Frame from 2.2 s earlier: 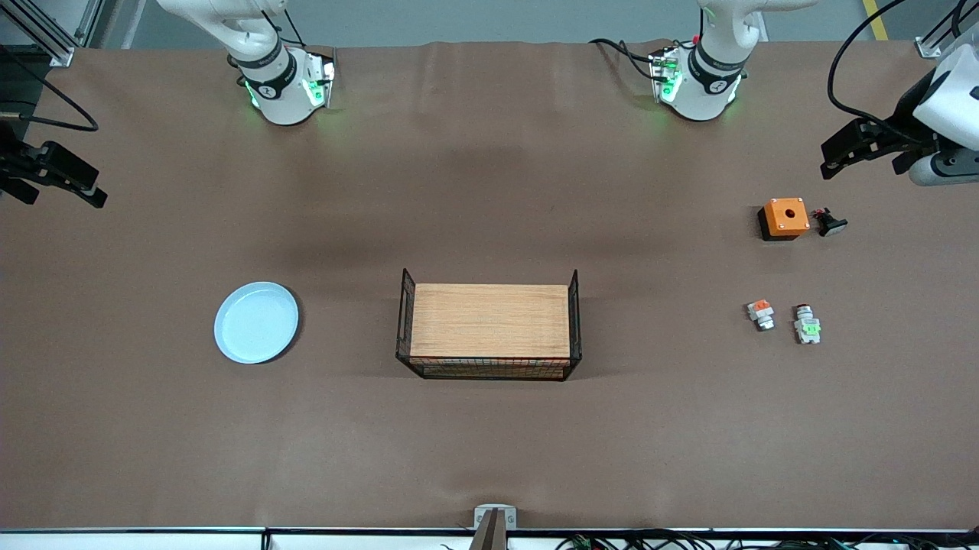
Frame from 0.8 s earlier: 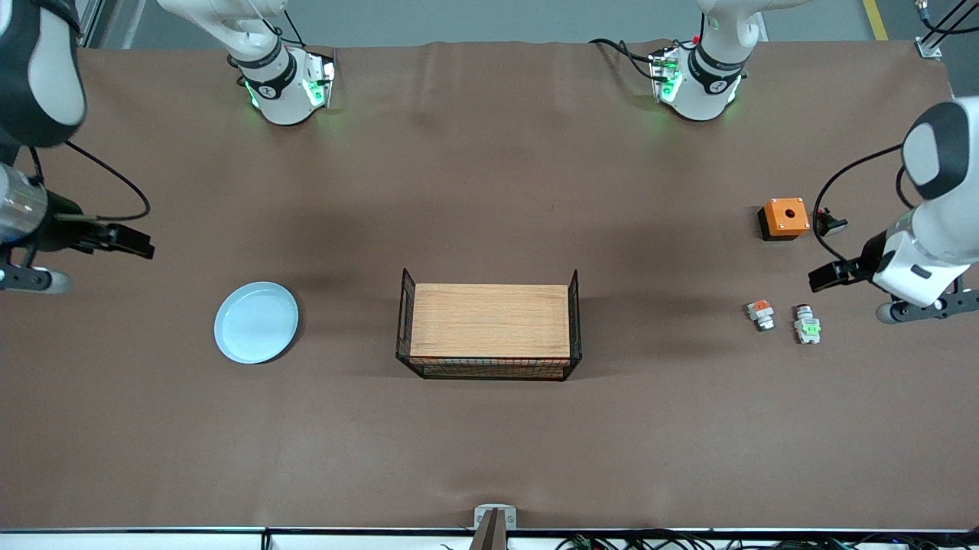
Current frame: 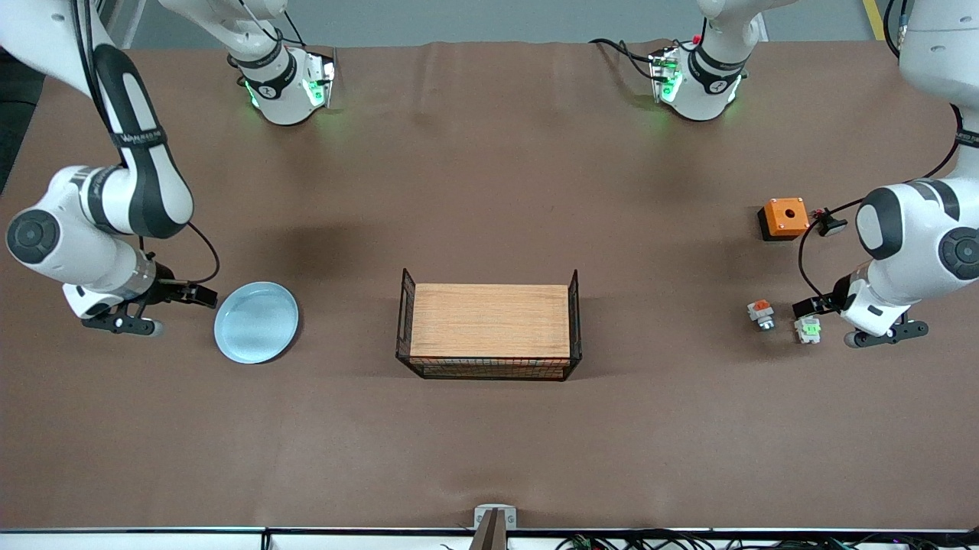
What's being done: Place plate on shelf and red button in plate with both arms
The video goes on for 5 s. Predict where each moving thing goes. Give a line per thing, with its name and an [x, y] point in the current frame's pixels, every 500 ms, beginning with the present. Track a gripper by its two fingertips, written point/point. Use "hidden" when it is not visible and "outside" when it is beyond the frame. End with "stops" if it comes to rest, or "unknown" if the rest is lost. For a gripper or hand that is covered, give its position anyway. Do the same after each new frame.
light blue plate: [255, 322] [255, 322] [255, 322] [258, 323] [261, 324] [259, 298] [254, 248] [284, 199] [379, 161] [456, 191] [488, 231]
push button with green label: [806, 324] [806, 324] [806, 324] [814, 331] [825, 321] [826, 300] [813, 279] [805, 265] stops
robot's left gripper: [801, 315]/[842, 307] [791, 325]/[825, 319] [794, 325]/[816, 321] [805, 335]/[823, 332] [813, 315]/[836, 314] [808, 293]/[833, 292] [785, 269]/[812, 268] [787, 254]/[815, 254] stops
robot's right gripper: [171, 299]/[212, 304] [192, 307]/[229, 312] [208, 308]/[233, 314] [220, 311]/[229, 313] [225, 313]/[226, 313] [220, 310]/[221, 310] [196, 253]/[197, 253] [225, 160]/[227, 161] [350, 108]/[351, 109] [443, 136]/[443, 137] [481, 179]/[481, 181]

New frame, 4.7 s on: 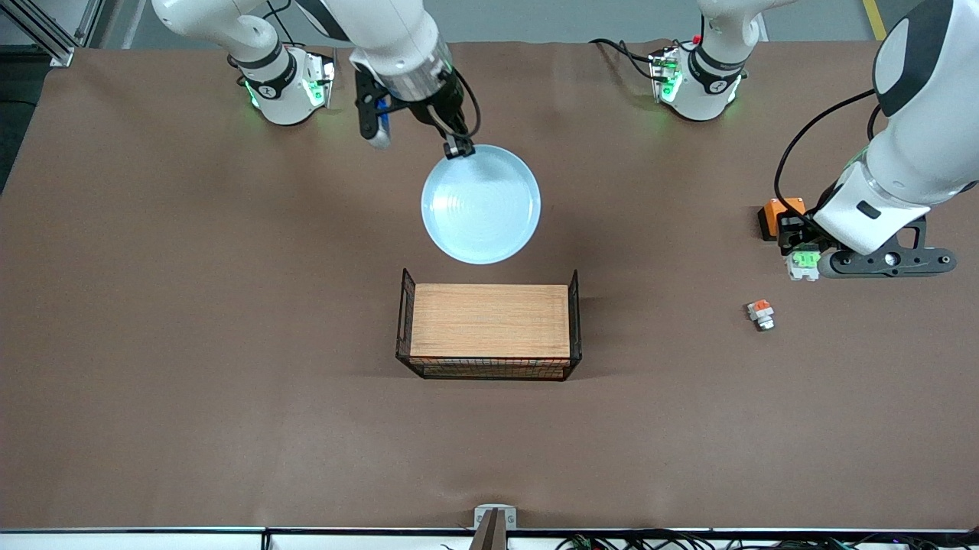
light blue plate: [480, 205] [492, 250] [482, 289] [480, 307] stops
push button with green label: [805, 261] [800, 261] [798, 261] [795, 261] [774, 259] [689, 241] [602, 226] [522, 251] hidden hidden [505, 298]
robot's left gripper: [786, 251]/[813, 250] [782, 250]/[809, 249] [781, 250]/[808, 250] [778, 251]/[805, 250] [761, 250]/[787, 249] [698, 235]/[723, 232] [589, 218]/[613, 213] [509, 244]/[530, 239] [491, 284]/[511, 280] [491, 297]/[517, 292] [508, 297]/[557, 285]
robot's right gripper: [469, 150]/[469, 151] [484, 200]/[484, 201] [482, 241]/[482, 242] [476, 260]/[476, 262] [477, 270]/[477, 271] [476, 261]/[479, 284] [453, 214]/[471, 258] [344, 170]/[384, 205] [204, 185]/[257, 205] [129, 207]/[184, 216] [83, 224]/[141, 229]

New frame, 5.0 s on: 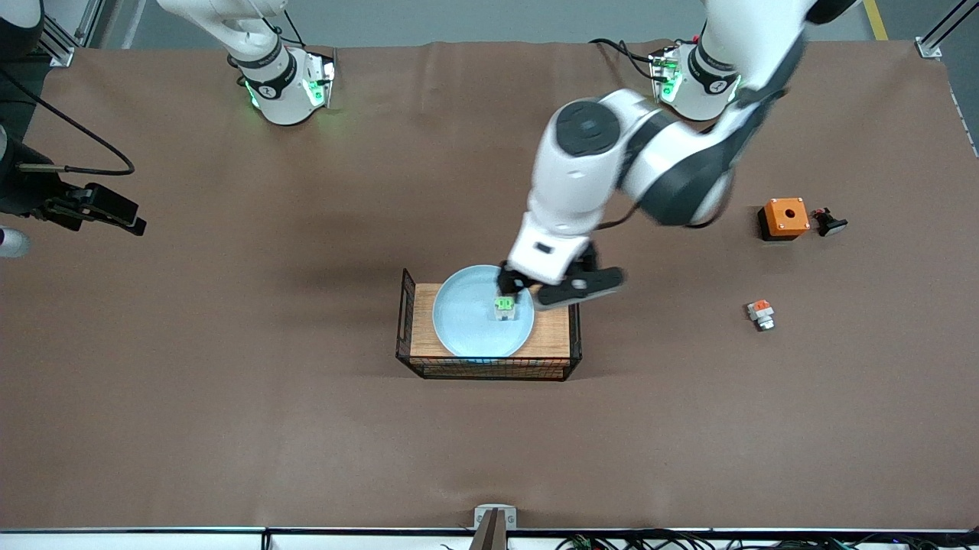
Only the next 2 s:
robot's left gripper: [517, 299]/[567, 286] [707, 292]/[768, 277] [785, 247]/[851, 238] [837, 199]/[906, 190] [831, 170]/[898, 164]

